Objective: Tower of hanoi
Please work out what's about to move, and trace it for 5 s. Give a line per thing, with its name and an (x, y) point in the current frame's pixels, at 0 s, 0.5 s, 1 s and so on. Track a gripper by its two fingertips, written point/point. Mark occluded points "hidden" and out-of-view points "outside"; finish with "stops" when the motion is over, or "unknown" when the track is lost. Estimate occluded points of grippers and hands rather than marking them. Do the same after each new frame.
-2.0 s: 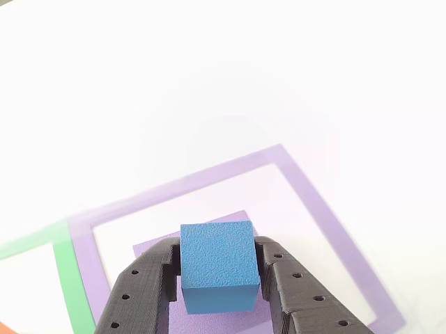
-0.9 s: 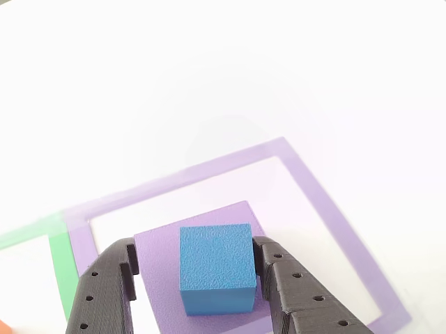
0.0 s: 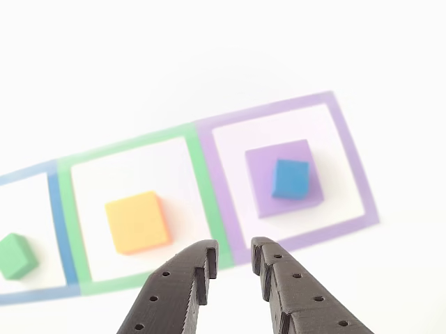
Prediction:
small blue cube: (291, 180) (350, 196) (409, 212) hidden hidden hidden hidden hidden hidden hidden hidden
green block: (16, 257) (80, 216) (143, 175) (160, 187) (135, 232) (134, 231) (147, 241) (162, 255) (176, 269) (179, 267) (191, 261)
large purple block: (284, 179) (345, 193) (405, 207) (444, 250) hidden hidden hidden hidden hidden hidden hidden
black robot gripper: (216, 241)/(253, 238) (181, 240)/(253, 238) (145, 240)/(253, 238) (85, 244)/(253, 238) (26, 256)/(253, 238) (15, 259)/(253, 238) (18, 258)/(253, 238) (22, 257)/(253, 238) (26, 256)/(253, 238) (70, 246)/(253, 238) (122, 240)/(254, 238)

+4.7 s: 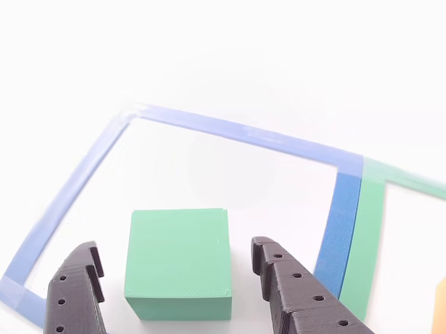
small blue cube: hidden hidden hidden hidden hidden hidden (362, 120) (390, 163) (418, 206) (443, 236) (445, 234)
green block: (178, 264) (199, 259) (203, 257) stops
large purple block: hidden hidden hidden hidden hidden hidden (352, 120) (377, 168) (403, 215) (425, 249) (430, 245)
black robot gripper: (94, 241)/(253, 238) (141, 239)/(255, 238) (150, 238)/(256, 238) stops

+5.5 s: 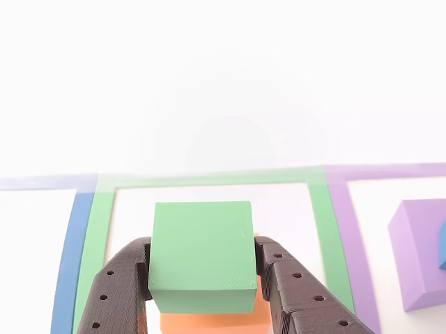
small blue cube: (445, 245) (445, 239) (445, 249) (401, 201) (347, 157) (280, 120) (213, 109) (161, 200) (152, 263) (166, 259) (181, 265)
green block: (203, 257) (203, 257) (201, 266) (199, 214) (179, 176) (130, 159) (72, 172) (0, 279) hidden hidden hidden
large purple block: (436, 253) (439, 247) (440, 255) (391, 202) (337, 156) (274, 121) (212, 111) (164, 204) (157, 269) (170, 267) (183, 271)
black robot gripper: (150, 238)/(256, 238) (150, 238)/(256, 238) (107, 240)/(253, 238) (174, 240)/(253, 238) (207, 240)/(253, 238) (189, 239)/(253, 238) (151, 241)/(253, 238) (51, 249)/(253, 238) (43, 252)/(253, 238) (58, 249)/(253, 238) (118, 241)/(253, 238)

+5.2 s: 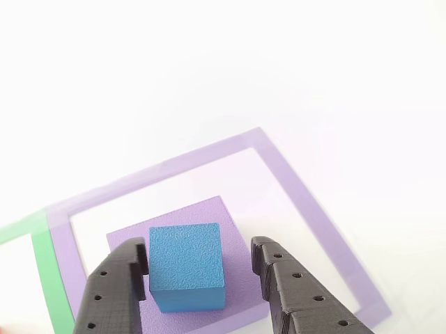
small blue cube: (187, 267) (217, 264) stops
green block: hidden hidden (47, 318) (89, 267) (159, 182) (199, 191) (218, 263) (222, 307) (207, 307) (210, 296) (216, 285)
large purple block: (188, 273) (205, 271) (220, 256) (253, 213) (296, 155) (343, 173) (393, 241) (422, 284) (421, 284) (425, 275) (432, 269)
black robot gripper: (143, 238)/(253, 238) (178, 238)/(254, 238) (179, 238)/(255, 238) (179, 239)/(255, 238) (180, 239)/(255, 238) (180, 239)/(255, 238) (180, 239)/(255, 238) (180, 239)/(255, 238) (180, 239)/(255, 238) (180, 239)/(255, 238) (164, 238)/(254, 238)

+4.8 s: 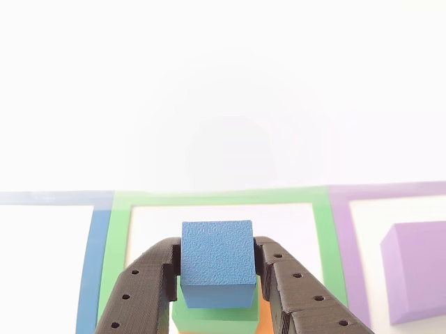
small blue cube: (218, 264) (212, 266) (205, 273) (180, 215) (132, 174) (67, 177) (13, 219) hidden hidden hidden hidden
green block: (215, 288) (215, 287) (208, 289) (185, 221) (140, 180) (79, 182) (29, 221) hidden hidden hidden hidden
large purple block: (430, 271) (432, 270) (409, 266) (337, 198) (275, 143) (203, 120) (144, 171) (150, 251) (131, 252) (118, 258) (127, 260)
black robot gripper: (180, 239)/(255, 238) (141, 238)/(253, 238) (135, 240)/(253, 238) (212, 240)/(253, 238) (210, 241)/(253, 238) (155, 242)/(253, 238) (50, 250)/(253, 238) (10, 260)/(253, 238) (3, 267)/(253, 238) (0, 268)/(253, 238) (3, 264)/(253, 238)

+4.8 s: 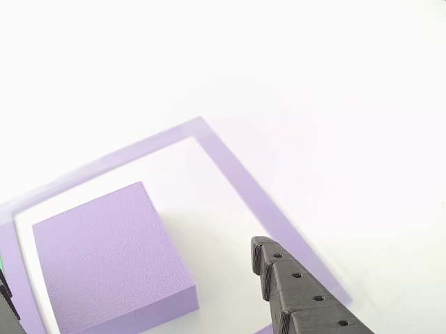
small blue cube: hidden hidden hidden hidden hidden hidden hidden (101, 242) hidden (322, 225) (377, 301)
green block: hidden hidden hidden hidden hidden hidden hidden hidden hidden (314, 230) (363, 303)
large purple block: (114, 266) (147, 251) (154, 246) (165, 240) (174, 232) (176, 229) stops
black robot gripper: (0, 266)/(253, 238) (8, 261)/(253, 238) (34, 254)/(253, 238) (68, 246)/(254, 238) (89, 243)/(257, 238) stops

